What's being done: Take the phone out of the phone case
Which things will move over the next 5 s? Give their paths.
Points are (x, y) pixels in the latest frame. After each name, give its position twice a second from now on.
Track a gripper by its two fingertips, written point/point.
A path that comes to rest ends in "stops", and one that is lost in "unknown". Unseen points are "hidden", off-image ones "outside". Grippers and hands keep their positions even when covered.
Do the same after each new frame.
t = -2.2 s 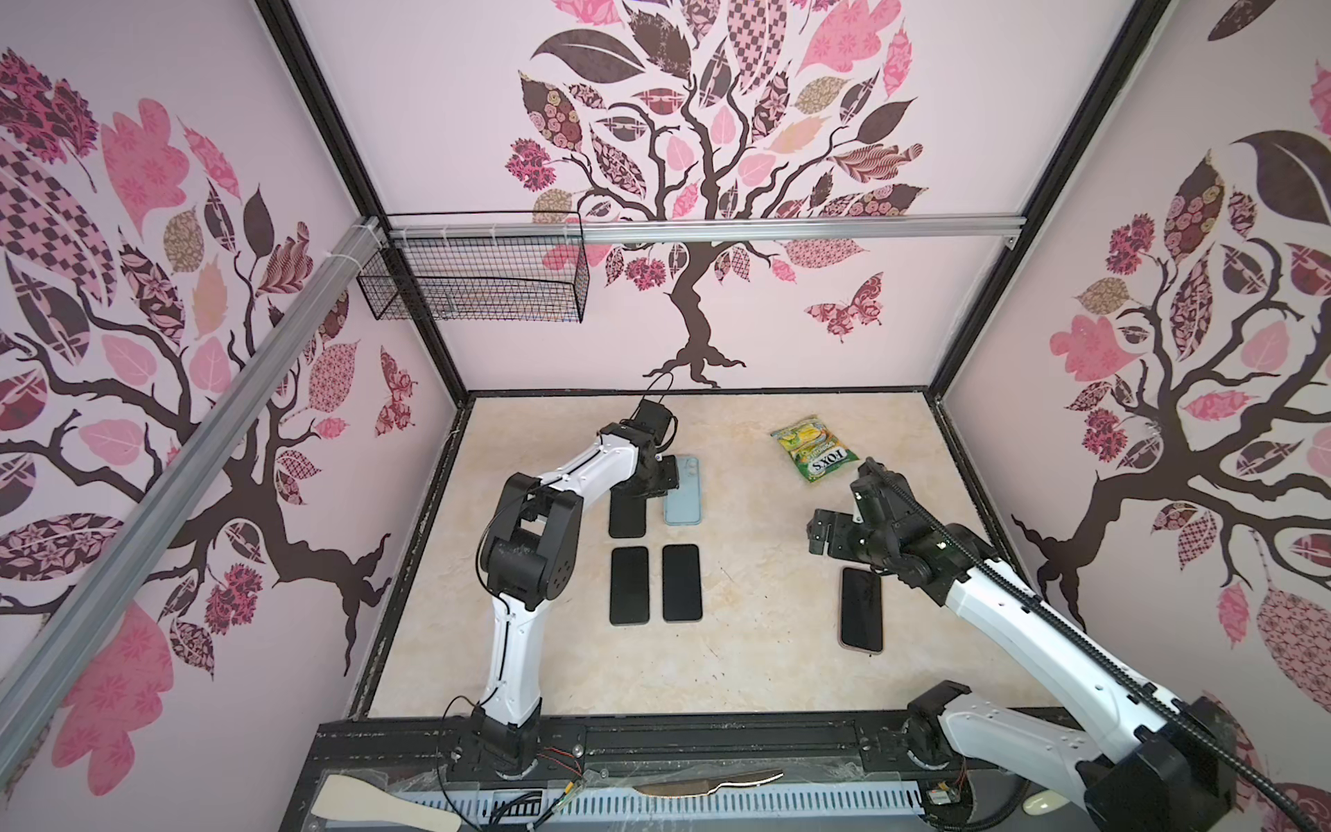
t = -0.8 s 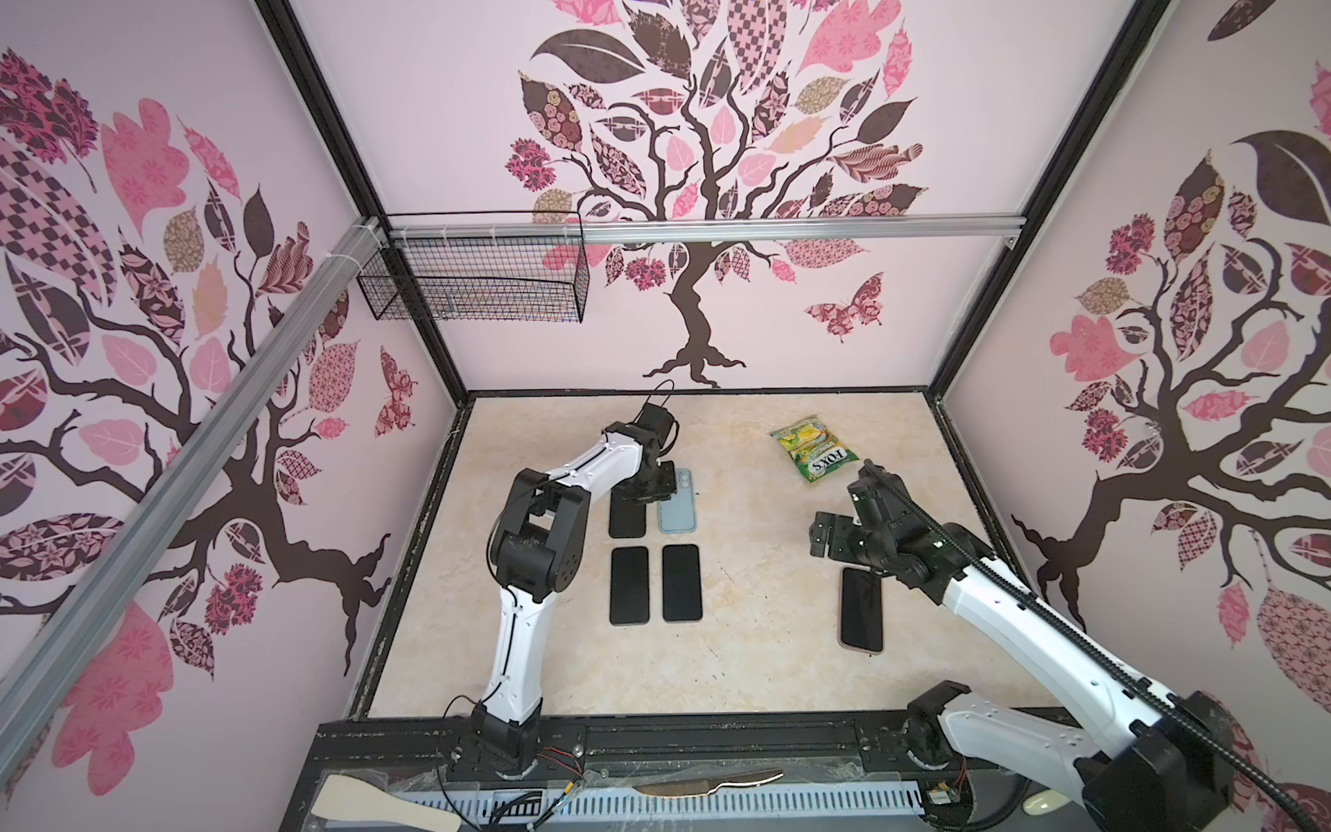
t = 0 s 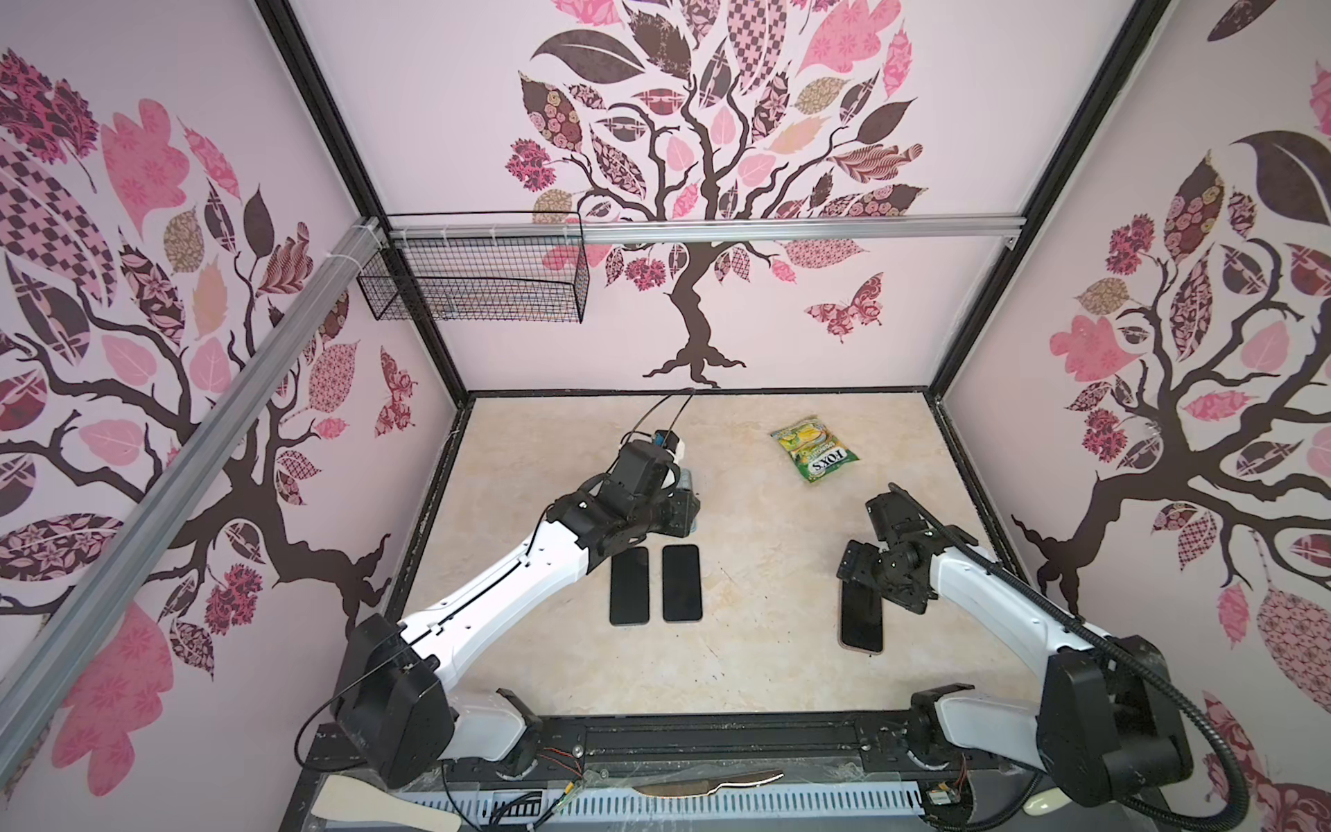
purple phone with black screen: (861, 609) (861, 609) (861, 609) (861, 609) (850, 608) (824, 604) (805, 593) (803, 580) (801, 576) (794, 569) (787, 540)
pink phone case: (861, 609) (861, 609) (861, 609) (861, 609) (850, 608) (824, 604) (805, 593) (803, 580) (801, 576) (794, 569) (787, 540)
robot's left gripper: (678, 500)/(697, 504) (676, 499)/(697, 502) (675, 503)/(695, 506) (676, 507)/(697, 510) (686, 523)/(707, 527) (733, 557)/(755, 562) (760, 575)/(782, 581) (778, 591)/(790, 595) (777, 589)/(782, 591) (768, 586)/(773, 587) (764, 553)/(769, 553)
robot's right gripper: (847, 572)/(898, 595) (839, 582)/(890, 603) (836, 585)/(887, 604) (841, 587)/(881, 602) (832, 584)/(871, 600) (809, 570)/(839, 595) (799, 556)/(820, 587) (798, 546)/(814, 580) (799, 545)/(814, 579) (814, 504)/(834, 542) (829, 493)/(858, 516)

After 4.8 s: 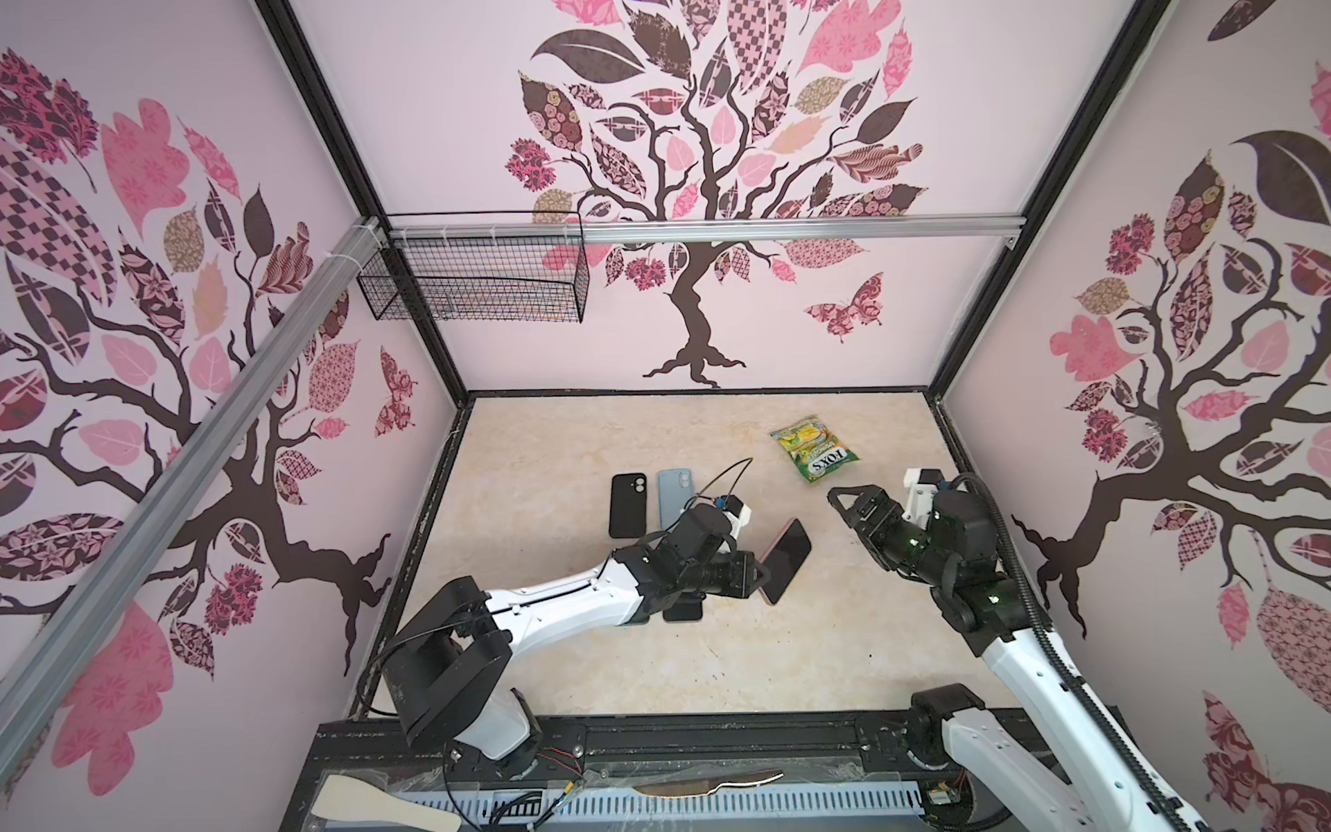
purple phone with black screen: (784, 562) (792, 508) (765, 537) (763, 560) (767, 576) stops
pink phone case: (784, 562) (790, 508) (765, 535) (761, 557) (765, 574) stops
robot's left gripper: (762, 573)/(767, 574) (764, 529)/(768, 531) (729, 551)/(732, 557) (721, 566)/(722, 573) (724, 581)/(725, 587) (728, 587)/(728, 594) (727, 585)/(727, 592) stops
robot's right gripper: (831, 491)/(854, 522) (822, 487)/(854, 496) (811, 497)/(833, 487) (807, 504)/(815, 485) (789, 524)/(789, 505) (780, 530)/(778, 519) (802, 540)/(797, 519) (802, 550)/(795, 529) (807, 558)/(797, 529) (805, 548)/(799, 530) (799, 541)/(797, 534)

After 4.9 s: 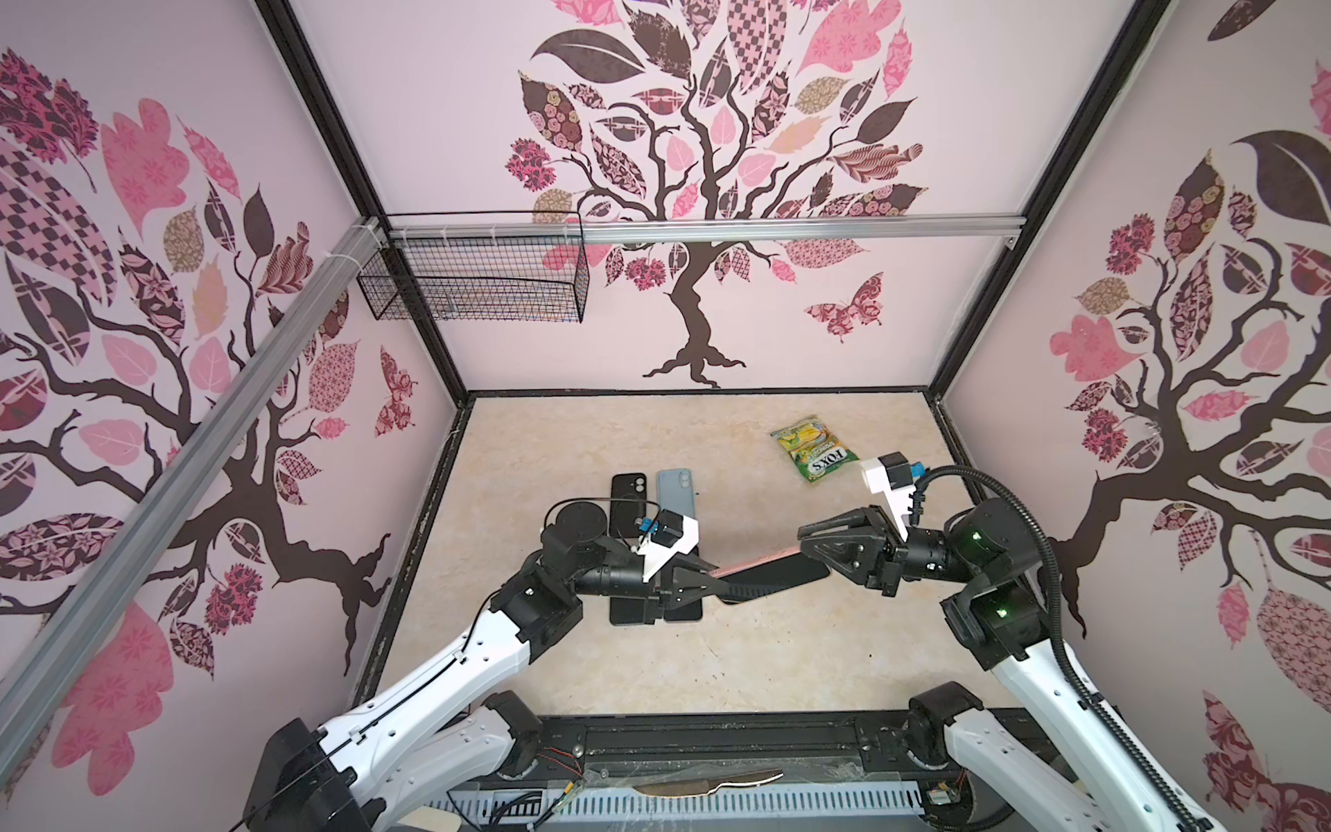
robot's left gripper: (728, 578)/(728, 585) (726, 576)/(726, 583) (720, 561)/(722, 569) (717, 564)/(719, 572) (721, 565)/(722, 573) (724, 566)/(725, 574) (726, 566)/(727, 574) (726, 567)/(727, 575) (722, 561)/(724, 569) stops
robot's right gripper: (801, 543)/(798, 534) (799, 539)/(797, 534) (788, 523)/(788, 522) (820, 512)/(823, 492) (812, 547)/(805, 516) (809, 543)/(802, 523) (804, 542)/(799, 529) (800, 539)/(797, 532) (794, 535)/(790, 530) stops

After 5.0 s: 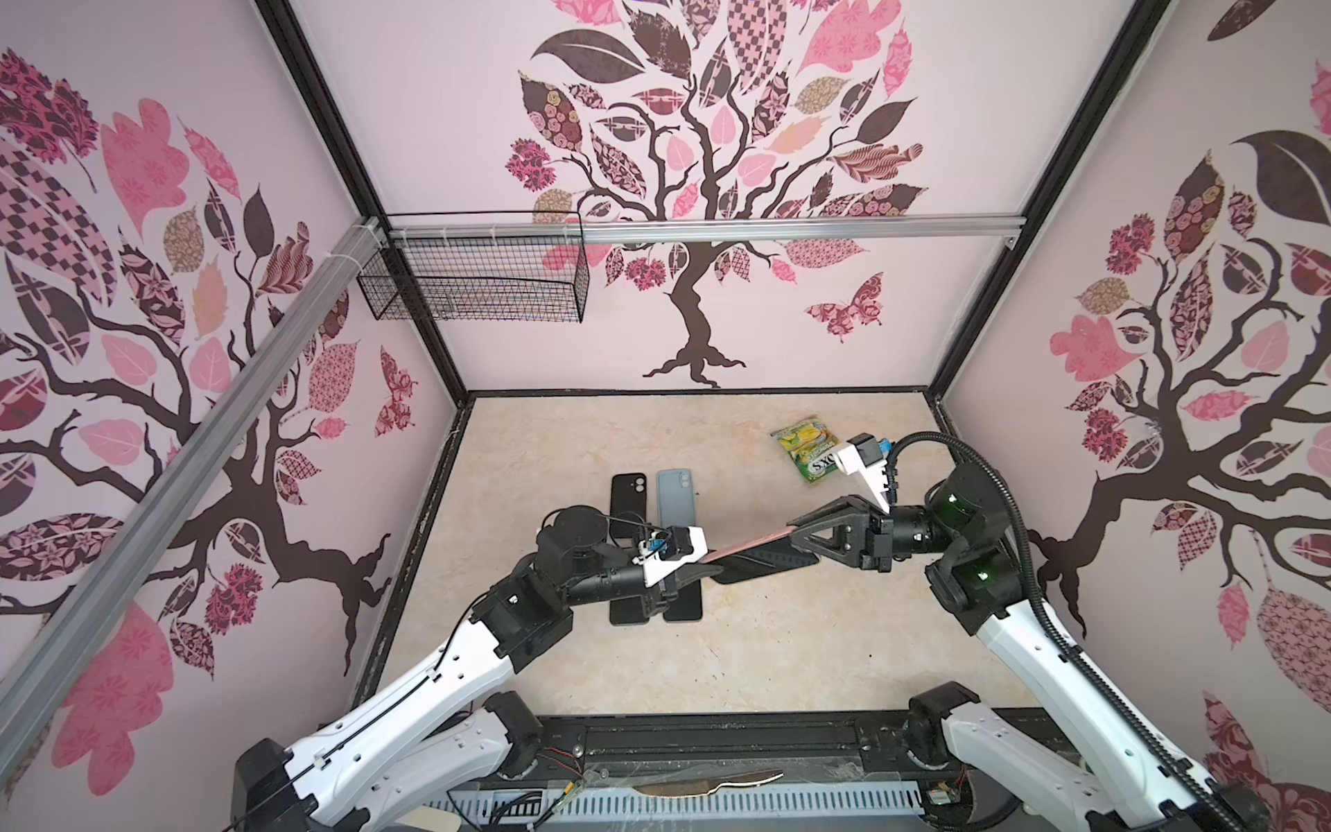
purple phone with black screen: (759, 555) (756, 552) (749, 548) (741, 543) (732, 522) (720, 486) (732, 459) (748, 431) (758, 435) (767, 437) (772, 439)
pink phone case: (757, 553) (754, 550) (747, 546) (741, 541) (732, 520) (719, 485) (730, 457) (747, 431) (757, 435) (767, 437) (772, 439)
robot's left gripper: (717, 553)/(719, 561) (715, 551)/(717, 559) (710, 543)/(712, 551) (704, 538)/(707, 546) (700, 535)/(703, 542) (679, 505)/(683, 512) (701, 486)/(705, 491) (714, 465)/(717, 468) (726, 468)/(728, 472) stops
robot's right gripper: (789, 536)/(785, 532) (787, 536)/(783, 532) (784, 534)/(781, 531) (782, 529)/(780, 527) (780, 513)/(779, 513) (819, 463)/(830, 459) (818, 472)/(820, 456) (777, 475)/(769, 451) (757, 491)/(750, 473) stops

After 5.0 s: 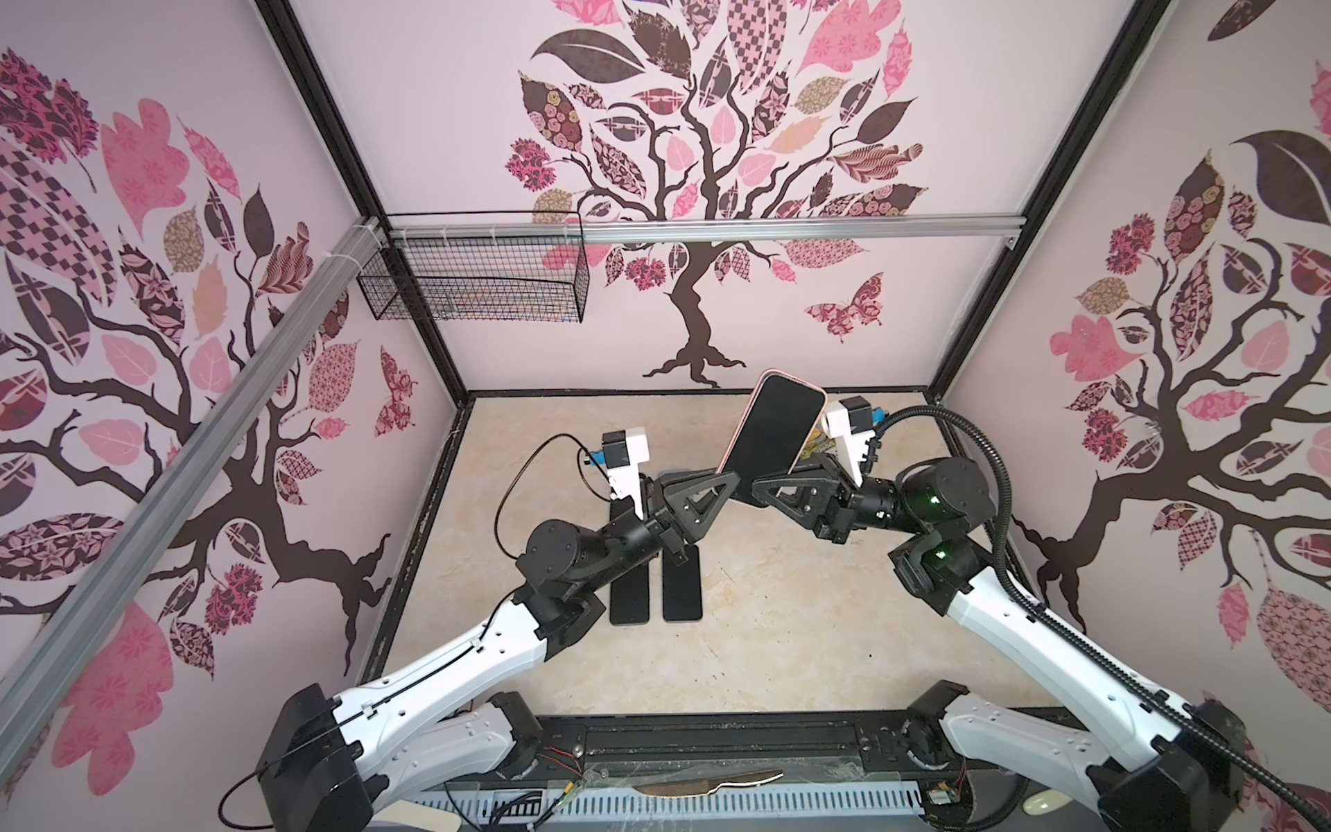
purple phone with black screen: (772, 439) (781, 452) (791, 466) (793, 491) (792, 503) (790, 508) (786, 512) (786, 512) (786, 514) (786, 526) (798, 531)
pink phone case: (772, 439) (781, 452) (791, 464) (794, 489) (794, 501) (792, 505) (788, 508) (788, 508) (788, 510) (788, 522) (800, 525)
robot's left gripper: (733, 471)/(735, 475) (713, 467)/(728, 490) (693, 467)/(723, 509) (742, 475)/(763, 513) (761, 489)/(774, 519) (758, 484)/(771, 511) (758, 484)/(770, 508) (759, 483)/(769, 503) (767, 481)/(777, 505) (772, 497)/(778, 517) (781, 527)/(783, 544)
robot's right gripper: (753, 486)/(751, 481) (763, 493)/(763, 489) (784, 500)/(787, 495) (790, 519)/(792, 513) (787, 530)/(789, 523) (786, 536)/(787, 529) (782, 539)/(783, 532) (781, 539)/(783, 532) (782, 543)/(784, 536) (783, 553)/(784, 546) (783, 558)/(783, 550)

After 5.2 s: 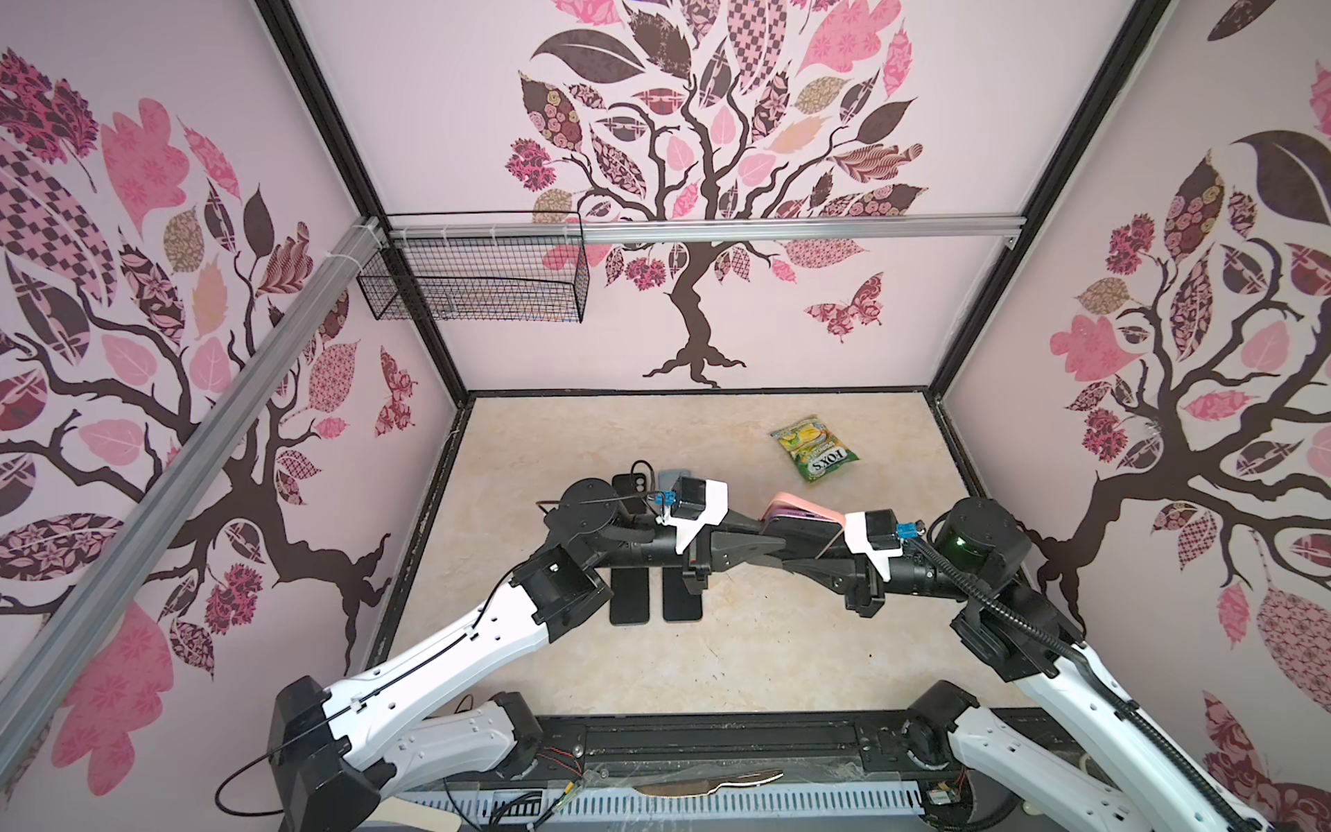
purple phone with black screen: (803, 532) (788, 547) (767, 565) (755, 570) (755, 571) (739, 563) (715, 552) (717, 554) (724, 550) (719, 565) (726, 572)
pink phone case: (805, 526) (790, 541) (768, 561) (755, 566) (756, 568) (761, 582) (767, 599) stops
robot's left gripper: (784, 536)/(785, 543) (768, 548)/(769, 553) (750, 569)/(750, 574) (748, 572)/(748, 576) (745, 576)/(746, 581) (723, 557)/(724, 561) (711, 549)/(714, 551) (725, 544)/(728, 545) (725, 539)/(728, 540) (720, 554)/(722, 555) (727, 557)/(730, 558)
robot's right gripper: (783, 561)/(783, 553) (793, 586)/(798, 542) (785, 573)/(791, 533) (775, 568)/(779, 541) (774, 565)/(776, 552) (789, 541)/(799, 532) (789, 566)/(814, 562) (795, 611)/(812, 613) (790, 611)/(804, 615) (785, 609)/(803, 617) (780, 604)/(802, 616)

